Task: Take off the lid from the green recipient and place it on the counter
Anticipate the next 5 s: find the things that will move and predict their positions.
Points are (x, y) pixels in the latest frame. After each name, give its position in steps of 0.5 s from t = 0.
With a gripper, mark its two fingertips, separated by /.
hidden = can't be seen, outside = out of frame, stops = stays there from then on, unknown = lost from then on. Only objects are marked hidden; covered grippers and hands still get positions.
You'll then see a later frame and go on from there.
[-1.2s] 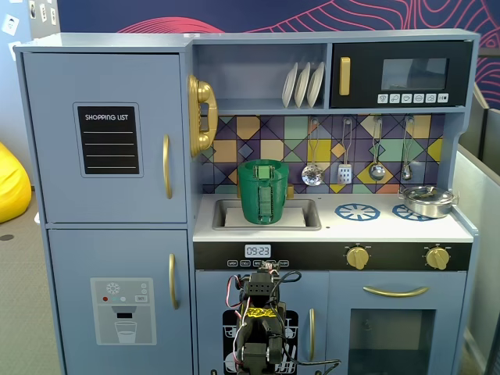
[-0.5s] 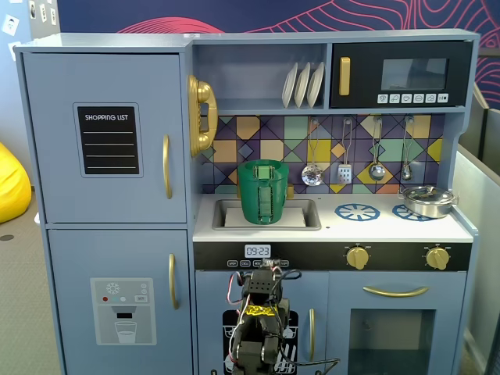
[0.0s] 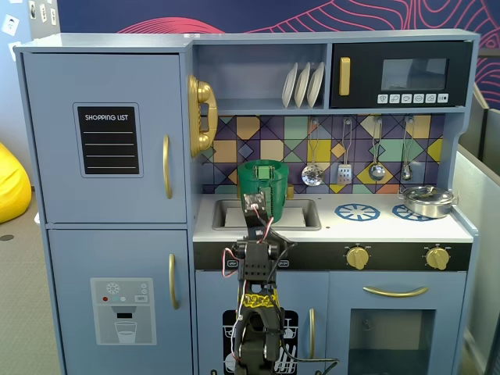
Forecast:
green plastic lid: (263, 168) (263, 168) (263, 168) (263, 168) (263, 168) (263, 167) (302, 161) (336, 160) (350, 190) (354, 208) (355, 216)
black robot gripper: (258, 227)/(270, 226) (257, 210)/(273, 209) (256, 192)/(276, 191) (255, 174)/(278, 174) (257, 172)/(275, 171) (259, 170)/(273, 168) (292, 164)/(307, 164) (323, 163)/(337, 164) (336, 191)/(351, 193) (340, 208)/(357, 210) (328, 222)/(346, 225)

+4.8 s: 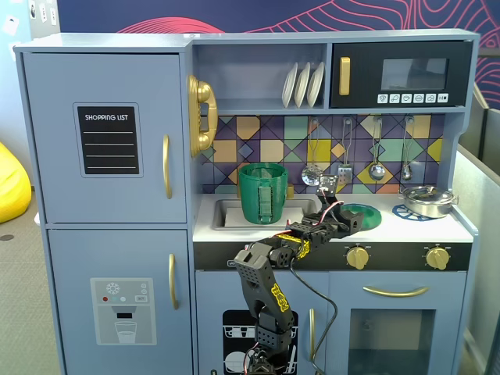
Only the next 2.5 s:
black robot gripper: (341, 216)/(359, 219) (310, 232)/(325, 234) (279, 249)/(291, 249) (261, 264)/(270, 264) (261, 276)/(269, 276) (262, 288)/(269, 288)

